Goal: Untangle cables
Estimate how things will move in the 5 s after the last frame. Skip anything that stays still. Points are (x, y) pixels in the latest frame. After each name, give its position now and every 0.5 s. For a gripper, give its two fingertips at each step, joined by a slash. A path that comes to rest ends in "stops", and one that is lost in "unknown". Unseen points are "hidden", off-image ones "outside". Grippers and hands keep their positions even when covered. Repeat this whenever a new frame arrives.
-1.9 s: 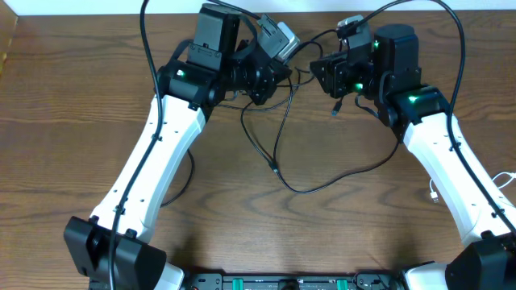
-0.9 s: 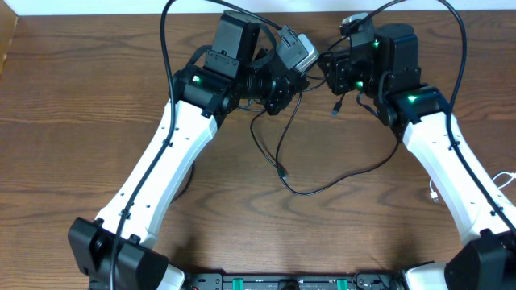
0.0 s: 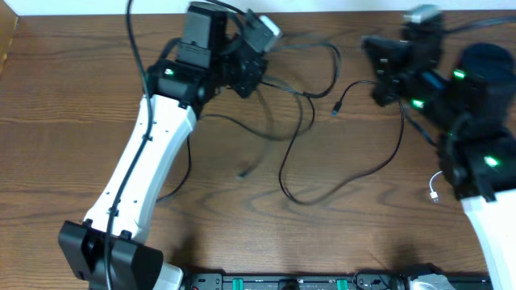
long black cable: (254, 109) (235, 109) (252, 105) (255, 106) (260, 108) (258, 108) (259, 108) (259, 106) (249, 108) (272, 102) (278, 101)
black cable with blue plug: (337, 148) (322, 140) (331, 147) (332, 147) (335, 148) (335, 148) (335, 148) (337, 147) (342, 147) (350, 147) (352, 147)
robot's left gripper: (264, 60)/(265, 61) (242, 54)/(243, 55) (271, 65)/(272, 66) (281, 69)/(282, 70) (295, 77)/(296, 78) (294, 74)/(295, 75) (295, 75)/(296, 76) (294, 74)/(295, 75) (271, 64)/(272, 65) (188, 37)/(190, 38) (165, 33)/(167, 34)
robot's right gripper: (365, 44)/(365, 44) (384, 58)/(399, 51) (322, 66)/(338, 58) (300, 66)/(317, 56) (303, 62)/(323, 52) (299, 66)/(319, 58) (297, 64)/(319, 55) (308, 60)/(308, 60) (333, 71)/(333, 71) (373, 79)/(373, 79) (379, 86)/(379, 86)

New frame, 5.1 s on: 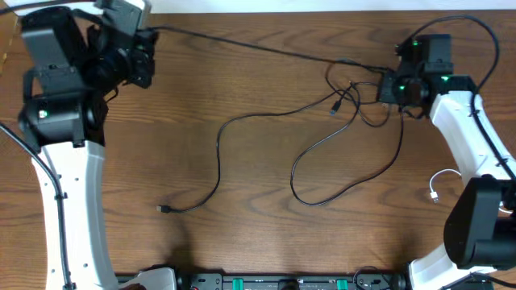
long black cable: (278, 101) (289, 104) (300, 107) (304, 106) (301, 106) (302, 106) (305, 111) (301, 111) (298, 113) (304, 113) (305, 110)
black cable with blue plug: (352, 147) (353, 146) (354, 145) (351, 145) (346, 145) (343, 153) (327, 156) stops
robot's left gripper: (153, 32)/(154, 33) (146, 28)/(162, 36) (152, 25)/(182, 41) (230, 40)/(250, 60) (275, 55)/(292, 79) (280, 58)/(295, 81) (297, 64)/(307, 89) (304, 70)/(313, 93) (306, 71)/(315, 93) (312, 74)/(317, 99) (331, 85)/(331, 114)
robot's right gripper: (385, 88)/(385, 88) (389, 88)/(389, 88) (391, 82)/(391, 82) (370, 65)/(370, 65) (339, 66)/(339, 66) (346, 63)/(346, 63) (334, 69)/(334, 69) (327, 72)/(327, 72) (326, 76)/(326, 76) (334, 70)/(334, 70) (328, 55)/(328, 55)

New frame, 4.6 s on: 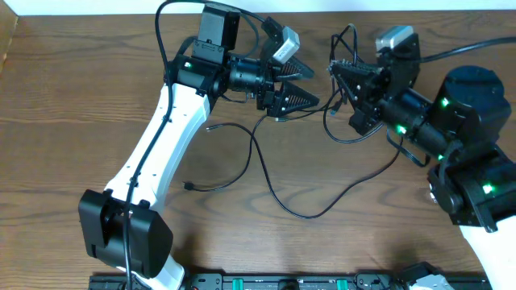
long black cable: (305, 113) (305, 109) (305, 106) (305, 105) (302, 106) (289, 97) (279, 80) (269, 73) (264, 82) (268, 89) (237, 98)
black cable with blue plug: (327, 156) (327, 156) (327, 156) (327, 156) (327, 156) (327, 156) (330, 152) (334, 147) stops
robot's left gripper: (314, 74)/(318, 101) (331, 85)/(331, 114) (327, 83)/(331, 112) (325, 82)/(330, 110) (326, 94)/(326, 96) (284, 74)/(285, 75) (186, 55)/(187, 55) (116, 60)/(118, 60) (56, 77)/(59, 76) (64, 79)/(67, 78) (60, 87)/(64, 85)
robot's right gripper: (333, 68)/(333, 68) (328, 54)/(328, 54) (327, 52)/(327, 52) (329, 52)/(329, 52) (328, 49)/(328, 49) (337, 54)/(337, 54) (383, 49)/(383, 49) (408, 55)/(408, 55) (452, 66)/(452, 66) (462, 77)/(462, 77) (478, 94)/(478, 94)

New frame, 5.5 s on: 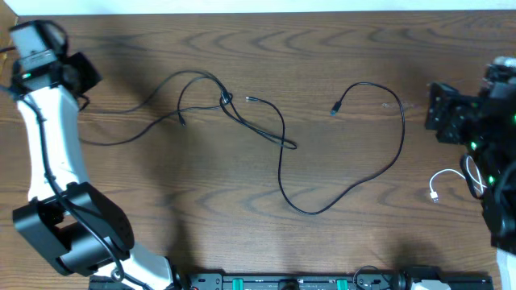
long black cable: (184, 110) (179, 113) (179, 113) (179, 113) (179, 113) (179, 113) (179, 113) (229, 102) (283, 89) (341, 99) (402, 120)
robot's left gripper: (80, 79)/(88, 75) (155, 61)/(166, 58) (176, 60)/(190, 58) (181, 60)/(199, 58) (183, 59)/(201, 57) (183, 59)/(201, 57) (181, 54)/(200, 53) (181, 54)/(200, 53) (179, 55)/(202, 53) (193, 55)/(217, 56) (194, 54)/(218, 55)
robot's right gripper: (430, 85)/(474, 89) (363, 91)/(401, 87) (294, 119)/(328, 105) (270, 146)/(300, 133) (261, 158)/(290, 143) (259, 159)/(287, 145) (272, 147)/(274, 146) (277, 140)/(277, 140) (339, 70)/(339, 70) (432, 68)/(432, 68) outside

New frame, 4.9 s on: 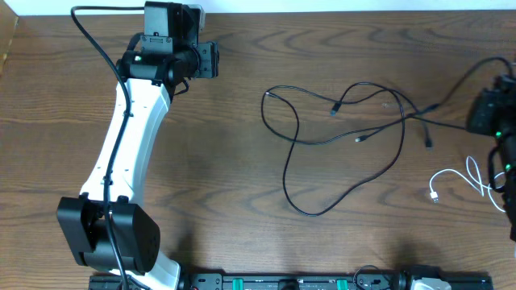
long black cable: (385, 117) (428, 126) (430, 129) (431, 133) (437, 139) stops
robot's left gripper: (194, 54)/(218, 56) (194, 53)/(218, 55) (194, 52)/(218, 54) (194, 49)/(218, 52) (195, 49)/(219, 52) (202, 50)/(226, 54) stops
robot's right gripper: (506, 80)/(506, 80) outside outside outside (498, 83)/outside (374, 93)/(416, 93) (323, 122)/(358, 116) (310, 137)/(345, 132) (294, 155)/(327, 149) (287, 164)/(316, 159) (286, 165)/(316, 161)

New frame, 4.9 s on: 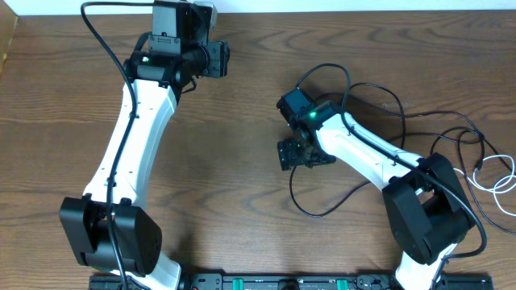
long black cable: (437, 139) (437, 139) (437, 139) (437, 139) (437, 139) (437, 139) (437, 139) (442, 135) (447, 129) (446, 131) (443, 135)
black cable with blue plug: (347, 147) (347, 147) (347, 147) (347, 147) (347, 147) (349, 147) (352, 145) (359, 131) (399, 114) (425, 112) (439, 122)
robot's right gripper: (286, 165)/(316, 161) (288, 169)/(319, 166) (289, 168)/(321, 165) (288, 167)/(320, 164) (288, 169)/(320, 165) (301, 167)/(305, 166) (299, 162)/(299, 162) (322, 130)/(322, 130) (399, 102)/(399, 102) (511, 112)/(511, 112) outside

